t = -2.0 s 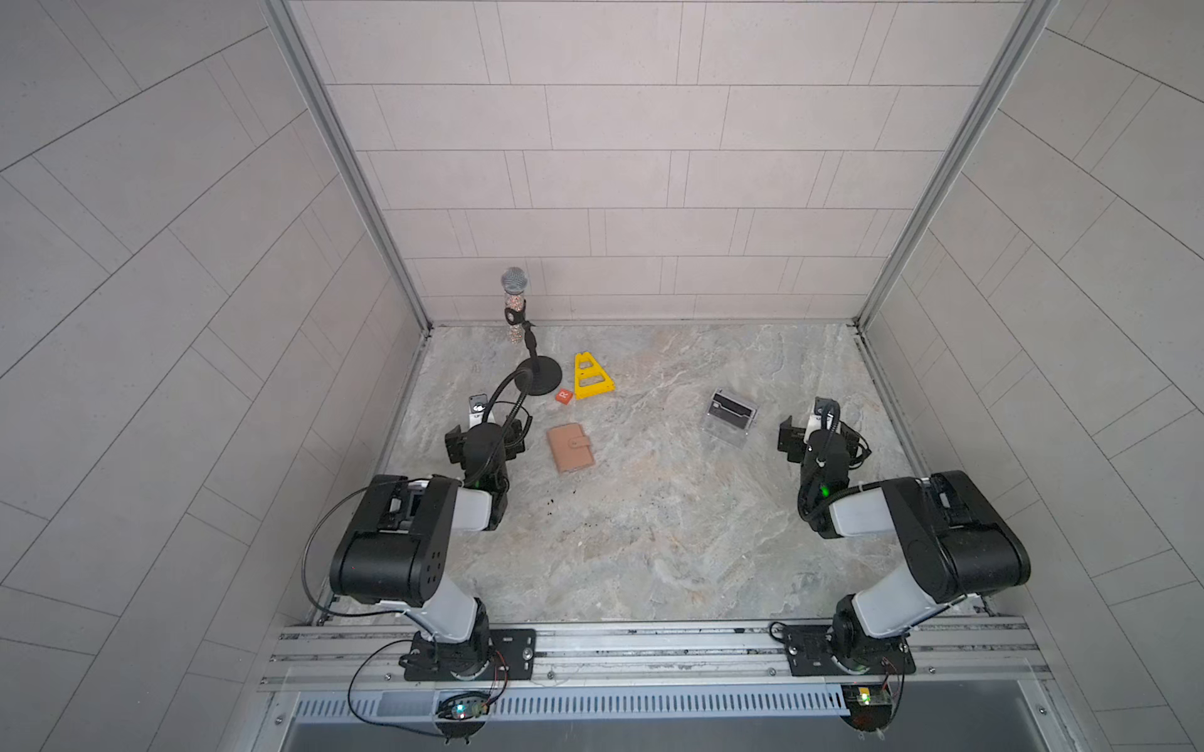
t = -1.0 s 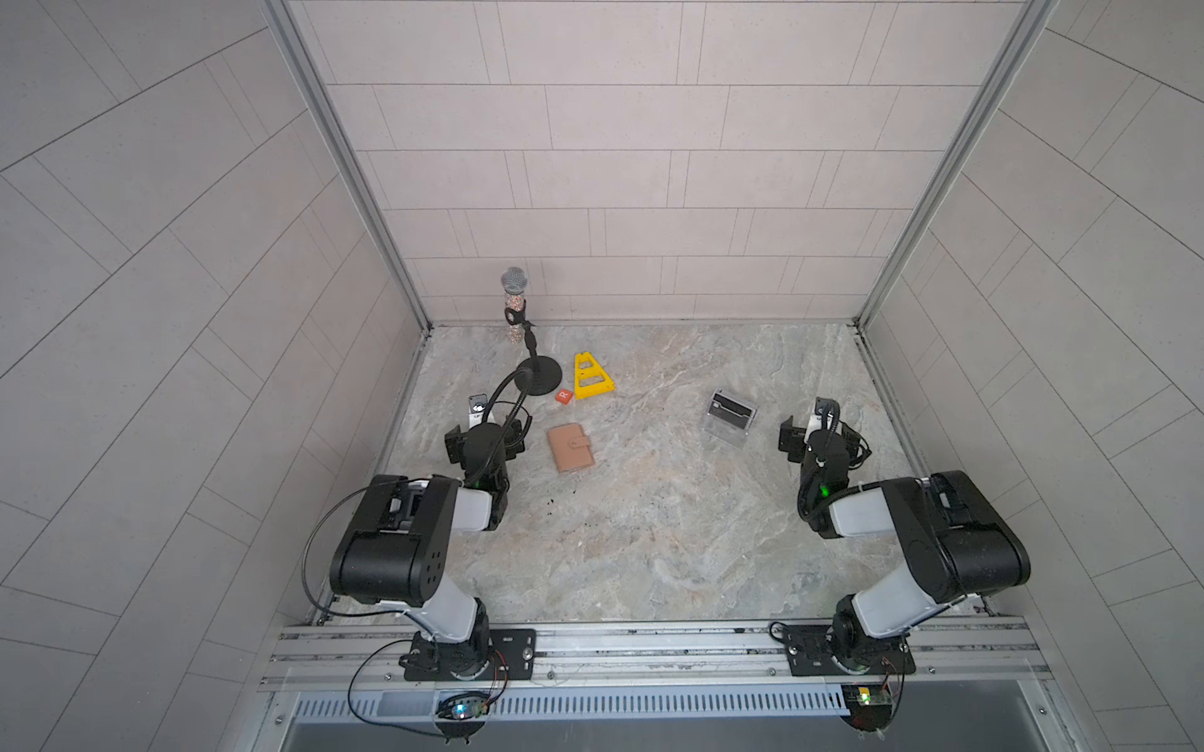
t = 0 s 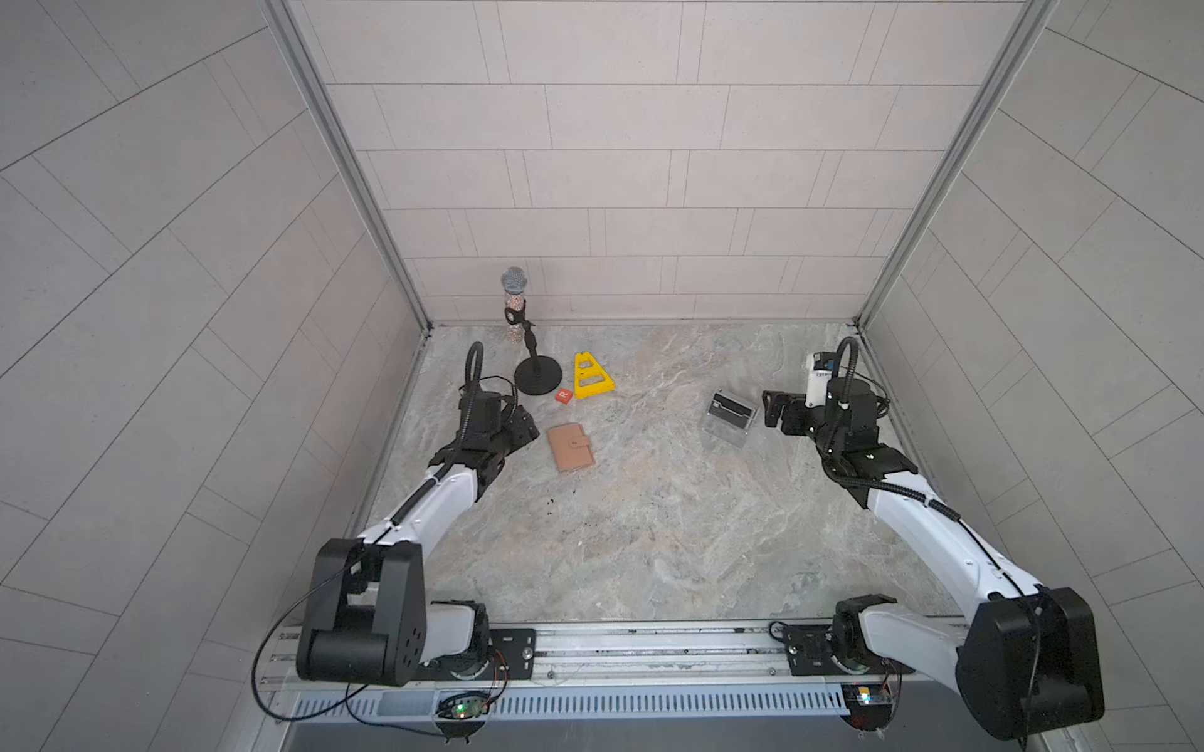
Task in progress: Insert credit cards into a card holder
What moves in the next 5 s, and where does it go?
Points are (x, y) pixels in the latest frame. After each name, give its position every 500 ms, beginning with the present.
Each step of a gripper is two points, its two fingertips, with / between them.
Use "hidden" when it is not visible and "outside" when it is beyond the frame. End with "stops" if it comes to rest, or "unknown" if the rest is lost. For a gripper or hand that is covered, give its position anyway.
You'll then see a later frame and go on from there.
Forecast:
tan leather card holder: (570, 447) (570, 447) (576, 449) (589, 454) (605, 459) (612, 465) (613, 467) (613, 468) (613, 468) (616, 471) (621, 474)
left gripper: (534, 436)/(521, 414) (551, 445)/(543, 430) (566, 452)/(561, 441) (578, 457)/(574, 448) (595, 463)/(591, 453) (601, 467)/(597, 457) (604, 468)/(600, 459) stops
right gripper: (766, 419)/(766, 397) (756, 433)/(755, 410) (732, 449)/(727, 427) (693, 469)/(679, 448) (645, 484)/(631, 470) (625, 477)/(612, 464) (620, 473)/(610, 462) (619, 472)/(611, 461) (619, 474)/(611, 461) (634, 475)/(627, 462) (649, 476)/(642, 463)

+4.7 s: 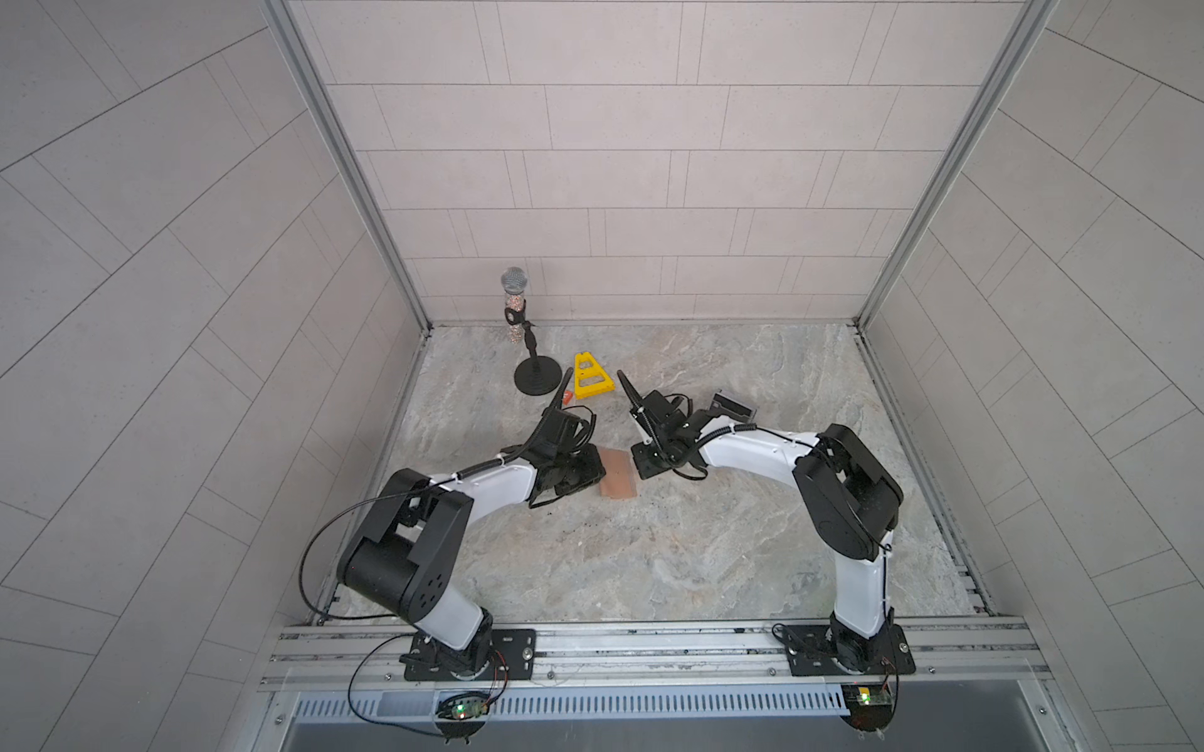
tan leather card holder: (617, 472) (624, 477) (629, 477) (633, 478) (639, 479) stops
left gripper: (604, 474)/(600, 464) (609, 476)/(605, 466) (617, 475)/(613, 464) (628, 473)/(624, 461) (634, 472)/(630, 461) (627, 475)/(623, 464) (625, 476)/(621, 465) (628, 474)/(624, 463) (632, 472)/(628, 461) (640, 469)/(635, 460) (644, 468)/(638, 459)
right gripper: (641, 476)/(634, 462) (656, 477)/(649, 464) (662, 471)/(655, 458) (656, 459)/(648, 447) (652, 452)/(642, 442) (649, 456)/(639, 448) (652, 460)/(643, 452) (660, 462)/(653, 452) (669, 464)/(663, 453) stops

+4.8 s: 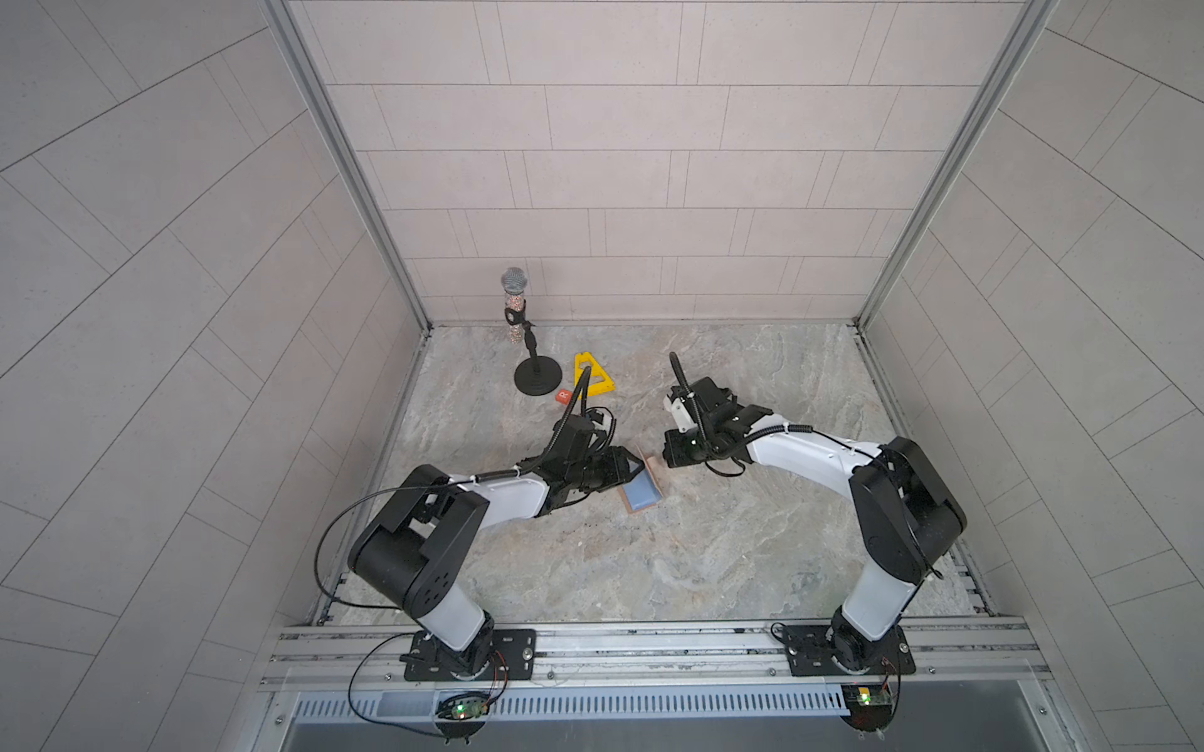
left gripper: (643, 468)/(638, 459) (644, 468)/(638, 459) (645, 468)/(639, 459) (645, 468)/(640, 459) (641, 473)/(635, 463) (633, 481)/(629, 470) (626, 489)/(623, 478) (634, 478)/(629, 468) (648, 470)/(643, 460) stops

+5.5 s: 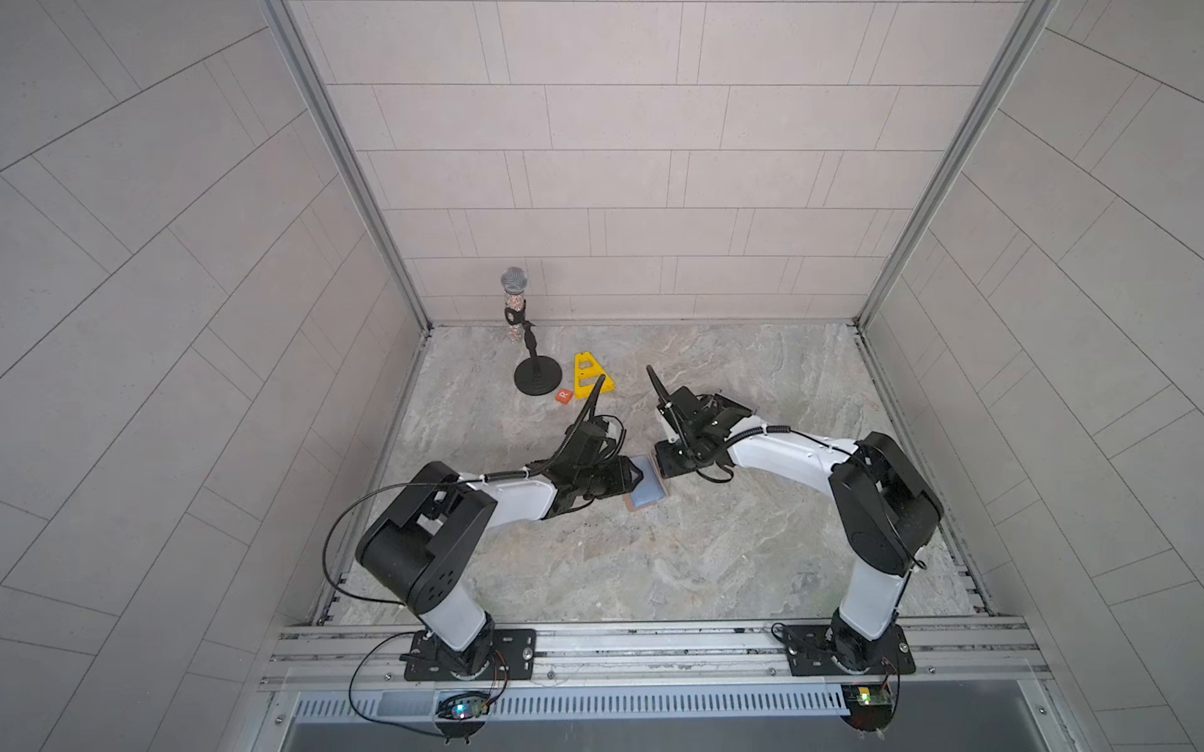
left gripper: (641, 479)/(638, 470) (641, 481)/(638, 472) (641, 483)/(638, 474) (642, 485)/(638, 476) (645, 486)/(642, 477) (648, 481)/(644, 471) (651, 466)/(647, 455) (667, 442)/(662, 430) (680, 432)/(675, 419) stops
right gripper: (664, 476)/(658, 464) (676, 478)/(671, 466) (688, 480)/(683, 468) (699, 481)/(694, 470) (706, 480)/(700, 467) (715, 475)/(708, 461) (728, 464)/(720, 449) (736, 437)/(727, 425) (729, 408)/(722, 397) (724, 409)/(716, 398) (731, 418)/(722, 406)

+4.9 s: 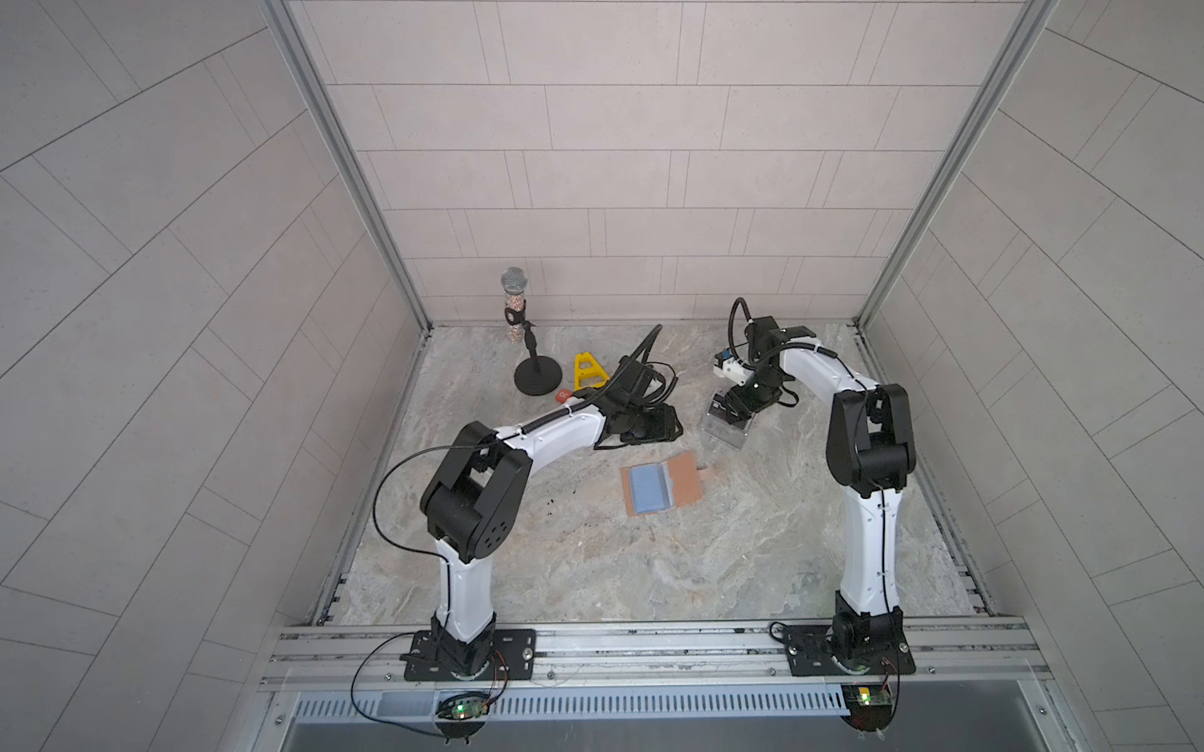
black credit card: (728, 410) (737, 421) (742, 431) stops
clear plastic card stand: (726, 419) (734, 429) (738, 436) stops
left gripper: (681, 434)/(675, 421) (681, 434)/(675, 421) (701, 430)/(696, 418) (727, 432)/(721, 420) (731, 434)/(726, 423) stops
right gripper: (728, 415)/(719, 404) (743, 429)/(736, 415) (749, 438)/(742, 423) (754, 429)/(746, 414) stops

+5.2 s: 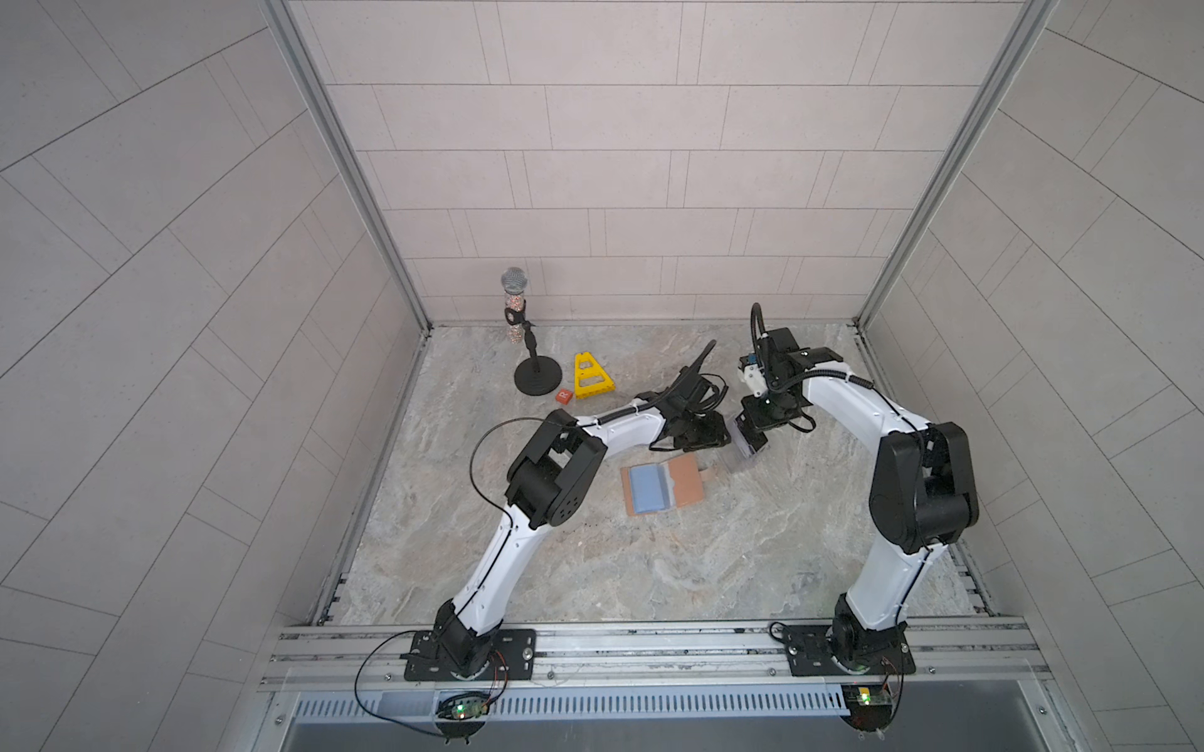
black credit card: (751, 431) (754, 424) (758, 417) (740, 426) (703, 451) (680, 470) (674, 475) stops
left gripper: (730, 442)/(724, 431) (729, 437)/(723, 426) (727, 431)/(722, 420) (693, 439)/(689, 427) (655, 470)/(651, 458) (650, 485)/(646, 475) (648, 493)/(644, 484) stops
right gripper: (752, 425)/(749, 419) (757, 419)/(753, 412) (762, 411)/(758, 404) (750, 422)/(746, 415) (714, 448)/(711, 440) (691, 466)/(689, 459) (685, 471)/(684, 464) stops

